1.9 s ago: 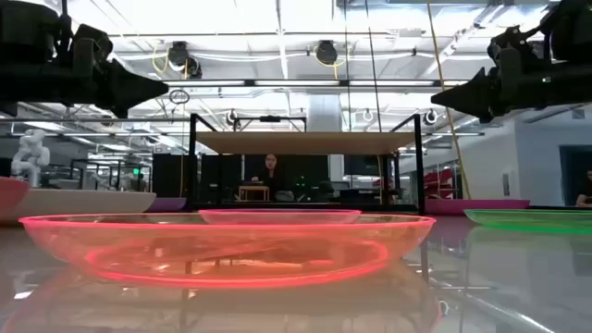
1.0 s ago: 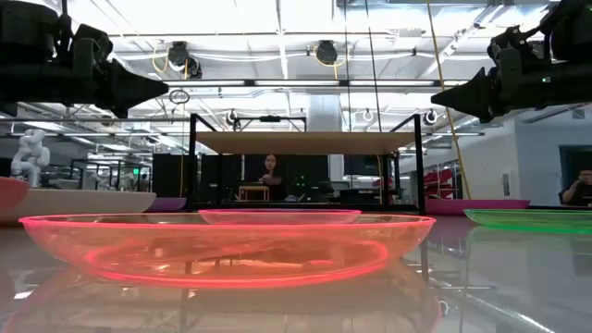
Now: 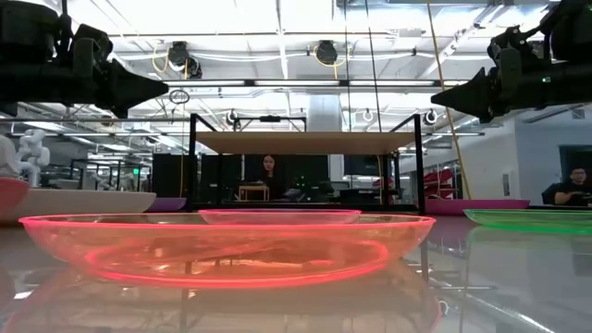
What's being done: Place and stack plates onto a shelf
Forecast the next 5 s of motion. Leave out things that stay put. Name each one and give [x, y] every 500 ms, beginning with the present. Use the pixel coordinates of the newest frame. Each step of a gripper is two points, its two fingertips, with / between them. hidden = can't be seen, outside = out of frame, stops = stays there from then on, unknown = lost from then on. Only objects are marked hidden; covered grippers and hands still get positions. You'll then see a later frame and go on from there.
robot's right gripper: [433, 108]/[433, 108] [433, 108]/[433, 108] [433, 108]/[433, 108] [433, 108]/[433, 108] [433, 108]/[433, 108] [433, 108]/[433, 108] [433, 107]/[433, 107] [433, 108]/[433, 108] [433, 93]/[433, 93] [432, 85]/[431, 85] [420, 114]/[419, 114]

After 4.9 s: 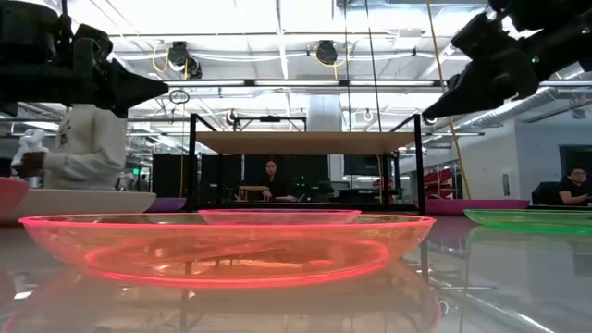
translucent green plate: [538, 220] [541, 220] [543, 221] [534, 218] [479, 203] [424, 188] [395, 165] [366, 143] [343, 125] stops
robot's right gripper: [422, 109]/[422, 109] [427, 149]/[426, 149] [442, 170]/[437, 172] [493, 206]/[482, 206] [475, 203]/[474, 203] [405, 137]/[405, 137] [377, 70]/[377, 70] [365, 119]/[365, 119] [368, 127]/[369, 127] [367, 124]/[372, 126] [371, 32]/[373, 37]

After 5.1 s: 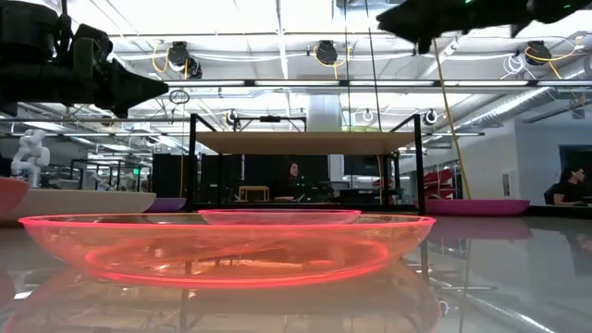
translucent pink plate: [279, 219] [279, 219] [279, 219] [279, 219] [279, 219] [279, 219] [279, 219] [279, 219] [279, 219] [279, 219] [289, 195]
robot's left gripper: [169, 89]/[168, 88] [169, 89]/[168, 88] [168, 74]/[167, 73] [181, 54]/[181, 53] [215, 89]/[214, 88] [236, 172]/[236, 167] [231, 193]/[232, 187] [227, 198]/[229, 192] [227, 199]/[230, 192] [238, 197]/[242, 192] [239, 225]/[243, 220]
robot's right gripper: [379, 19]/[380, 25] [402, 33]/[399, 40] [407, 33]/[404, 39] [407, 33]/[404, 40] [406, 42]/[403, 48] [406, 45]/[403, 51] [406, 46]/[403, 52] [406, 47]/[403, 54] [403, 57]/[402, 63] stops

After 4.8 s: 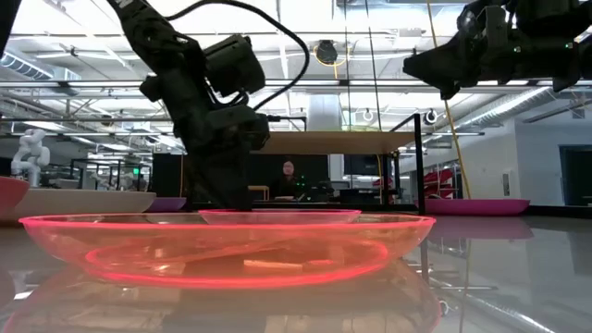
translucent pink plate: [279, 219] [303, 158] [327, 97] [340, 85] [345, 107] [343, 107] [343, 120] [343, 128] stops
robot's left gripper: [240, 222]/[244, 216] [239, 225]/[241, 223] [289, 120]/[289, 120] [305, 62]/[305, 61] [317, 102]/[318, 101] [316, 101]/[317, 100] [313, 105]/[317, 102] [311, 75]/[317, 69] outside outside [245, 11]/outside
robot's right gripper: [403, 60]/[402, 65] [403, 60]/[402, 66] [409, 45]/[406, 51] [427, 9]/[423, 17] [426, 14]/[422, 23] [426, 16]/[421, 24] [425, 16]/[421, 25] [424, 21]/[420, 29] [425, 28]/[421, 36] [425, 40]/[421, 49] [410, 37]/[405, 46]

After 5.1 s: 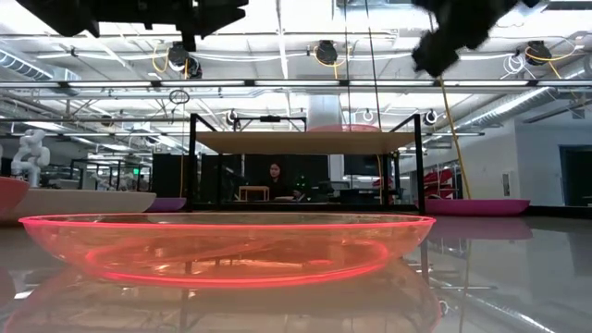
translucent pink plate: hidden hidden hidden hidden hidden hidden [588, 212] [518, 178] [333, 101] [339, 109] [342, 121]
robot's left gripper: [245, 11]/outside [245, 11]/outside [245, 10]/outside [245, 10]/outside [245, 10]/outside [245, 11]/outside [246, 14]/[248, 2] [246, 16]/[248, 4] [246, 15]/[248, 6] [243, 27]/[247, 16] [243, 27]/[247, 16]
robot's right gripper: [419, 58]/[413, 67] [511, 128]/[499, 138] [590, 160]/[572, 175] outside outside outside outside [445, 132]/[445, 132] [348, 75]/[348, 75] [362, 77]/[362, 77] [363, 108]/[363, 108]

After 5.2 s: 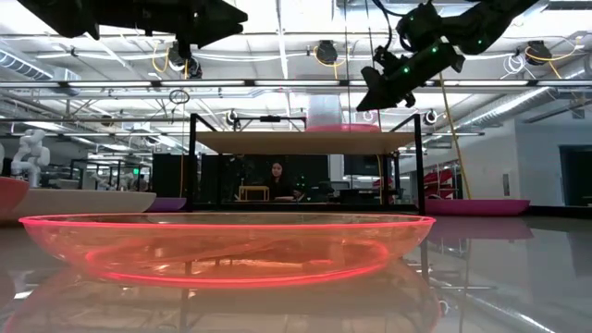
translucent orange plate: [228, 248] [228, 248] [228, 248] [228, 248] [228, 248] [232, 246] [241, 241] [251, 236] [284, 184] [323, 120] [346, 82]
robot's left gripper: [243, 27]/[247, 17] [246, 25]/[249, 13] [279, 43]/[283, 31] [281, 141]/[287, 126] [252, 193]/[254, 176] [238, 207]/[235, 184] [241, 238]/[240, 219] [248, 231]/[248, 230] [325, 60]/[325, 60] [321, 53]/[321, 53] [324, 98]/[324, 98]
robot's right gripper: [362, 107]/[364, 108] [361, 53]/[363, 60] [390, 12]/[385, 22] [397, 9]/[389, 20] [400, 6]/[391, 17] [400, 8]/[391, 19] [400, 11]/[391, 22] [396, 24]/[389, 33] outside outside outside

